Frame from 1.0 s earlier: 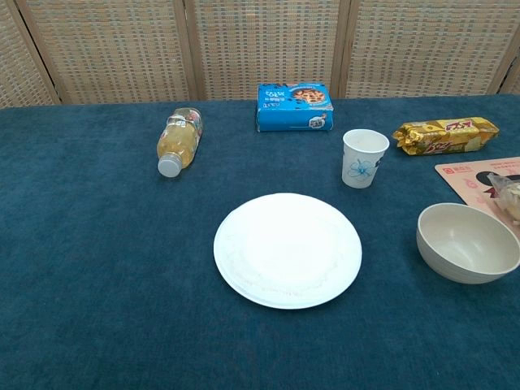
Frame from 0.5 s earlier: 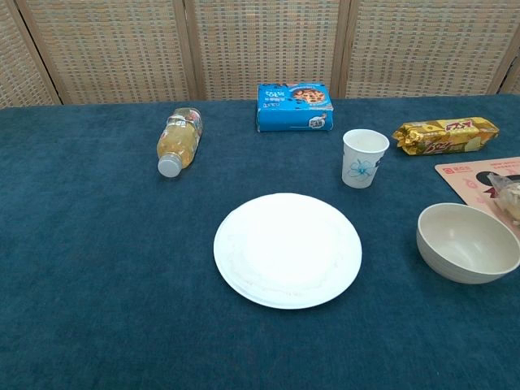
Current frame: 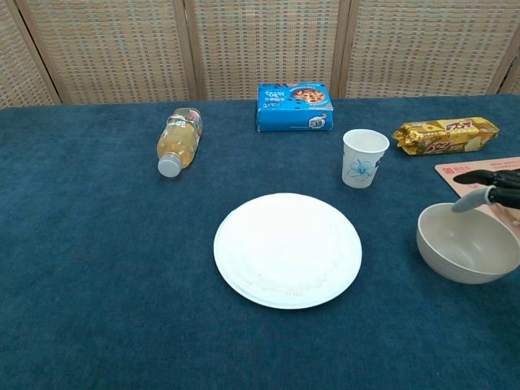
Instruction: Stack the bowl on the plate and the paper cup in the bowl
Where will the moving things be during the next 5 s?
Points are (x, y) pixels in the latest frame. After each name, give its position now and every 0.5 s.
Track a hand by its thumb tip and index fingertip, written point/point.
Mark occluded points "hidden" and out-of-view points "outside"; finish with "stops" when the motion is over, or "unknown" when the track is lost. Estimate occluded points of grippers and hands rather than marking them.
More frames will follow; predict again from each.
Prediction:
beige bowl: (468, 243) (462, 241) (424, 229) (354, 195) (281, 205) (270, 222) (276, 230) (288, 232) stops
five-fingered robot hand: (518, 280)/(453, 210) (489, 292)/(465, 263) (453, 259)/(445, 253) (392, 211)/(381, 204) (315, 212)/(305, 205) (299, 233)/(288, 225) (309, 246)/(283, 215) (336, 216)/(290, 144) (371, 146)/(350, 116) (376, 167)/(362, 148) (368, 167)/(370, 158)

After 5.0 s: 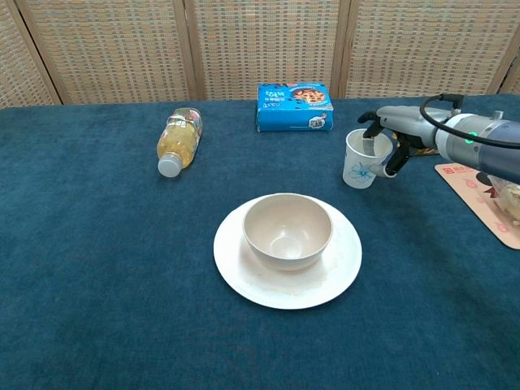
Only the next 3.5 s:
white paper cup with blue flower: (366, 158) (353, 135) (329, 134) (305, 188) (296, 216) (290, 223) stops
five-fingered robot hand: (368, 167)/(370, 158) (356, 153)/(358, 143) (337, 156)/(338, 144) (317, 210)/(316, 199) (308, 235)/(306, 227) (308, 245)/(283, 226) (343, 234)/(290, 184) (392, 217)/(310, 124)

